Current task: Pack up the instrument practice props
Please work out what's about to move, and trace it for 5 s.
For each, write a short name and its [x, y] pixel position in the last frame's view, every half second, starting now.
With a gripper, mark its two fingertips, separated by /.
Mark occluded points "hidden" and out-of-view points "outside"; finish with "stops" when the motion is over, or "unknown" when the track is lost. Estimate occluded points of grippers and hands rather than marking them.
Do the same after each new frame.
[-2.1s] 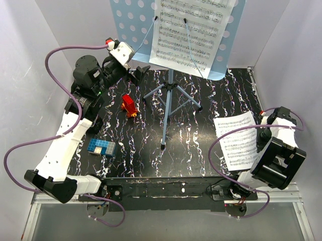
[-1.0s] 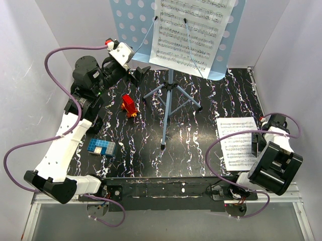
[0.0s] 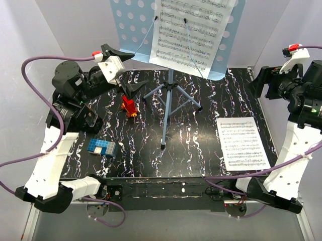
white sheet music page: [188, 31] [188, 31] [188, 31] [188, 31] [188, 31] [188, 31] [187, 31] [186, 32] [186, 32] [190, 28] [221, 16]
left gripper: [135, 55]/[148, 81] [153, 52]/[162, 77] [157, 53]/[166, 80] [157, 53]/[166, 81] [158, 53]/[167, 81] [159, 52]/[168, 80] [163, 51]/[172, 77] [180, 51]/[186, 74] [192, 50]/[197, 75] [194, 47]/[199, 72] [194, 46]/[199, 71]
right gripper: [252, 88]/[258, 98] [253, 42]/[231, 58] [248, 8]/[223, 17] [241, 0]/[213, 3] [239, 0]/[206, 8] [231, 4]/[200, 20] [225, 11]/[209, 18] [216, 13]/[211, 15] [213, 13]/[210, 15] [221, 4]/[217, 6] [267, 0]/[264, 1]

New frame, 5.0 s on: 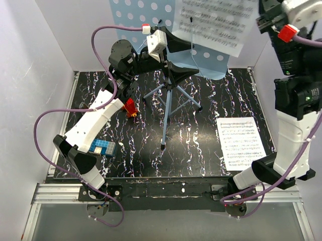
white sheet music page: [216, 18] [273, 11] [290, 42] [262, 95] [240, 137] [237, 144] [242, 144] stops
left gripper: [194, 46]/[199, 71] [193, 45]/[199, 70] [189, 43]/[196, 69] [182, 44]/[192, 70] [176, 44]/[188, 70] [175, 45]/[187, 71] [174, 45]/[186, 70] [173, 45]/[185, 70] [172, 44]/[184, 70] [169, 45]/[181, 71] [158, 49]/[171, 76]
right gripper: [262, 0]/[259, 0] [313, 14]/[311, 18] [308, 49]/[307, 52] [271, 91]/[270, 94] [243, 123]/[241, 126] [241, 124]/[241, 128] [246, 123]/[246, 126] [248, 119]/[249, 122] [249, 117]/[250, 121] [248, 114]/[250, 121] [245, 106]/[249, 122]

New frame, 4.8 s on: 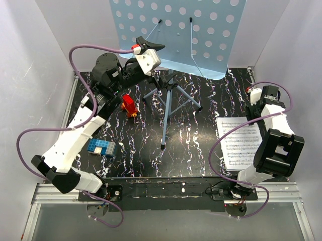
light blue music stand: [175, 56] [175, 56] [175, 56] [175, 56] [175, 56] [176, 57] [183, 63] stops
left gripper: [165, 46]/[177, 73] [149, 57]/[162, 84] [145, 96]/[145, 110] [162, 98]/[151, 109] [161, 100]/[151, 110] [161, 101]/[152, 110] [167, 99]/[163, 97] [174, 92]/[173, 95] [173, 92]/[172, 95] [172, 92]/[171, 96] [164, 83]/[165, 96]
right gripper: [247, 110]/[250, 124] [239, 105]/[243, 123] [205, 125]/[216, 136] [191, 103]/[200, 112] [186, 99]/[195, 107] [183, 96]/[191, 102] [190, 102]/[193, 107] stops

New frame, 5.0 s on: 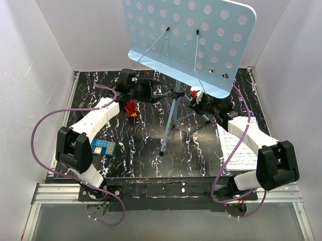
light blue music stand: [184, 65] [184, 65] [185, 65] [188, 67] [188, 67] [188, 67] [188, 67] [192, 60] [193, 56] [191, 60] [188, 65]
left gripper: [166, 83]/[166, 96] [148, 83]/[152, 97] [136, 98]/[139, 112] [155, 104]/[147, 113] [172, 98]/[165, 107] [176, 95]/[171, 100] [177, 94]/[175, 98] [177, 90]/[176, 93] [168, 86]/[170, 93] [151, 86]/[156, 98] [158, 91]/[157, 101]

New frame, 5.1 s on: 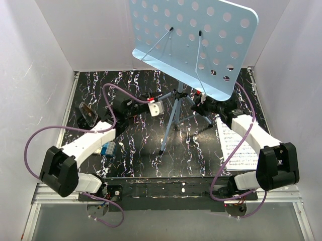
left gripper: [162, 93]/[158, 101] [176, 92]/[174, 97] [176, 93]/[175, 96] [175, 90]/[173, 93] [172, 89]/[170, 94] [164, 94]/[168, 102] [167, 104]/[158, 111] [174, 96]/[170, 100] [176, 93]/[175, 96] [176, 93]/[174, 96] [168, 83]/[155, 102]

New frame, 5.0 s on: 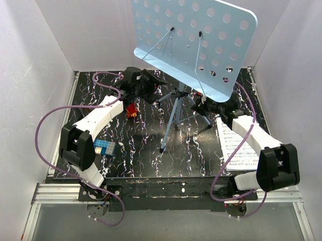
left gripper: [168, 83]/[154, 102] [152, 78]/[160, 94] [160, 83]/[166, 92] [169, 88]/[171, 92] [172, 90]/[172, 94] [173, 92]/[172, 96] [173, 94]/[172, 98] [175, 93]/[174, 96] [175, 91]/[173, 94] [173, 91]/[170, 96] [166, 97]/[154, 109]

